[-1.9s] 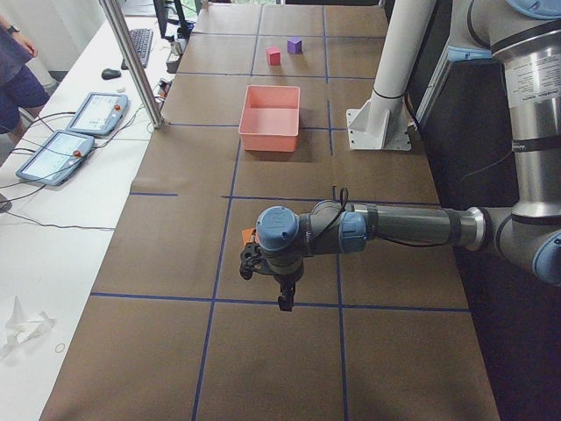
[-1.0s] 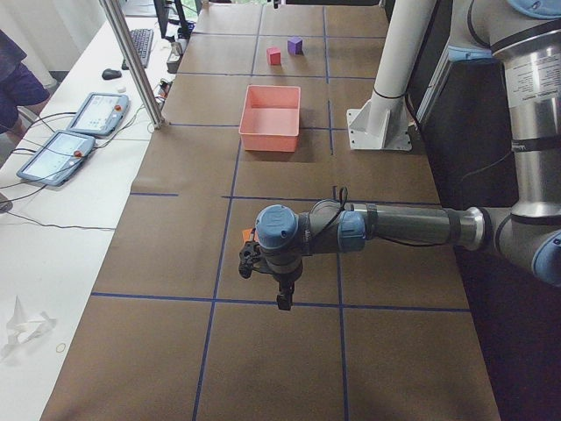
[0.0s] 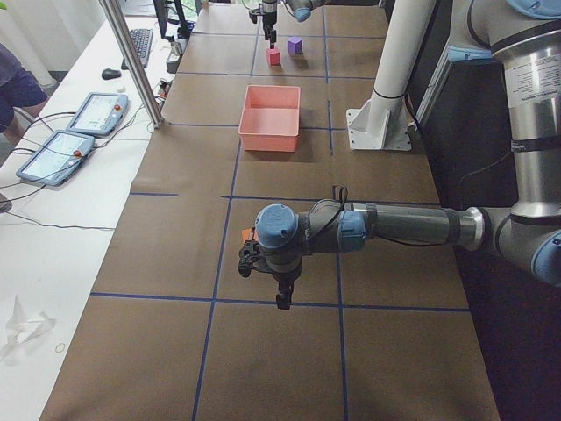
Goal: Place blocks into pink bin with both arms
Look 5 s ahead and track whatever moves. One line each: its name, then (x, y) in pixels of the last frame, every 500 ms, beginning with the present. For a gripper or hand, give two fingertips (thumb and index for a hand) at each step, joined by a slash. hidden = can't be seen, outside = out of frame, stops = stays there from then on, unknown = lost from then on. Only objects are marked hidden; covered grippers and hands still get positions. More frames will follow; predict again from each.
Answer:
red block: (273, 56) (273, 56) (273, 57) (268, 59) (261, 62) (272, 82) (285, 102) stops
bystander's hand: outside outside (9, 8)/(6, 13) (15, 15)/(14, 20) (25, 26)/(26, 32) (18, 24)/(17, 30) (10, 21)/(7, 27) (9, 29)/(7, 35) (9, 37)/(9, 44) (14, 36)/(15, 42) (20, 34)/(21, 40)
robot's left gripper: (288, 303)/(293, 271) (288, 303)/(293, 271) (288, 303)/(293, 272) (287, 302)/(293, 271) (285, 299)/(291, 268) (269, 287)/(278, 257) (251, 274)/(263, 246) (241, 263)/(254, 237) (244, 256)/(245, 231) (245, 253)/(244, 229) (252, 251)/(250, 229)
robot's right gripper: (273, 49)/(268, 41) (279, 58)/(274, 50) (279, 62)/(274, 54) (270, 62)/(267, 56) (264, 69)/(264, 63) (276, 91)/(278, 84) (281, 96)/(283, 86) (267, 77)/(267, 67) (255, 51)/(252, 42) (253, 31)/(247, 23) (255, 28)/(248, 21)

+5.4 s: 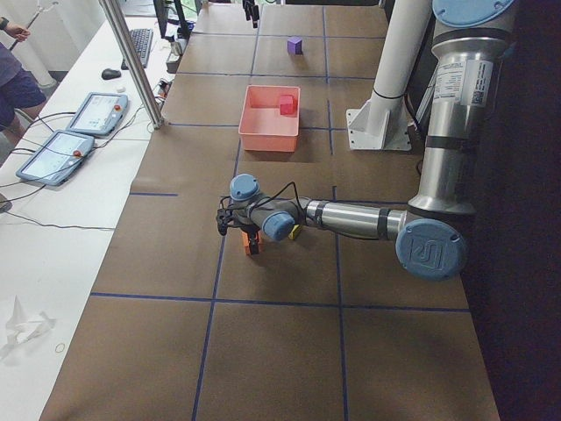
orange block: (252, 241) (249, 234) (243, 215) (229, 171) (250, 133) (269, 111) (275, 132) stops
bystander's hand: (25, 32)/(27, 38) (25, 36)/(26, 42) (26, 39)/(25, 45) (26, 39)/(25, 45) (27, 40)/(25, 46) stops
robot's left gripper: (256, 252)/(254, 230) (257, 248)/(257, 232) (250, 228)/(250, 214) (236, 182)/(236, 168) (256, 127)/(256, 115) (276, 115)/(277, 102) (283, 117)/(284, 101) (283, 117)/(285, 102) (284, 116)/(285, 101) (283, 119)/(285, 103) (274, 133)/(281, 118)
robot's right gripper: (256, 28)/(250, 21) (257, 29)/(251, 22) (260, 29)/(253, 22) (270, 22)/(263, 15) (283, 19)/(276, 13) (289, 26)/(279, 20) (296, 37)/(285, 32) (302, 42)/(291, 37) (302, 47)/(294, 43) (297, 49)/(291, 44) (283, 56)/(281, 51)

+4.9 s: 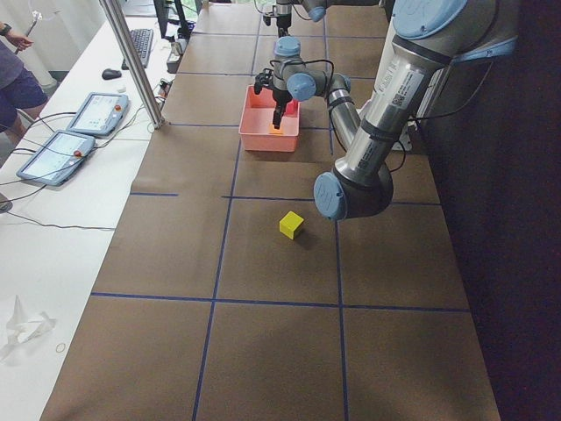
purple block: hidden hidden (275, 77) (281, 95) (288, 113) stops
yellow block: (291, 225) (291, 225) (291, 225) (291, 225) (291, 225) (291, 225) (291, 225) (291, 225) (291, 222) (289, 208) (286, 188)
bystander's hand: (31, 40)/(29, 46) (30, 46)/(28, 53) (32, 49)/(29, 57) (38, 47)/(34, 54) (43, 44)/(40, 52) outside outside outside outside outside outside
robot's left gripper: (276, 130)/(282, 114) (261, 156)/(272, 141) (253, 189)/(268, 172) (261, 207)/(277, 190) (268, 213)/(284, 196) (283, 218)/(298, 202) (284, 225)/(298, 208) (284, 231)/(298, 215) (286, 233)/(299, 218) (290, 225)/(299, 214) (281, 196)/(288, 185)
robot's right gripper: (286, 54)/(283, 50) (275, 67)/(275, 62) (280, 85)/(281, 78) (288, 102)/(290, 91) (287, 101)/(288, 89) (288, 99)/(288, 87) (288, 98)/(288, 87) (288, 98)/(288, 86) (288, 98)/(289, 86) (289, 96)/(288, 84) (283, 86)/(280, 75)

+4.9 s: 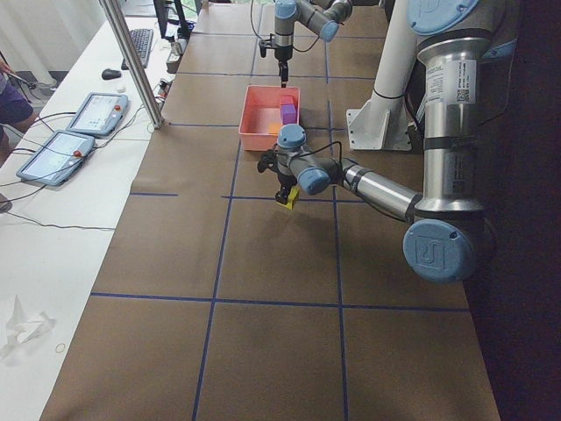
yellow block: (288, 196) (279, 149) (273, 116) stops
robot's left gripper: (284, 204)/(291, 193) (271, 154)/(276, 143) (272, 116)/(274, 106) (271, 108)/(272, 98) (266, 120)/(269, 105) (249, 155)/(258, 139) (233, 216)/(246, 194) (253, 278)/(263, 249) (273, 301)/(280, 270) (279, 311)/(285, 279) (280, 312)/(286, 281)
robot's right gripper: (284, 88)/(282, 77) (274, 69)/(270, 59) (267, 46)/(261, 38) (270, 31)/(262, 24) (278, 24)/(271, 17) (291, 12)/(285, 5) (299, 4)/outside stops

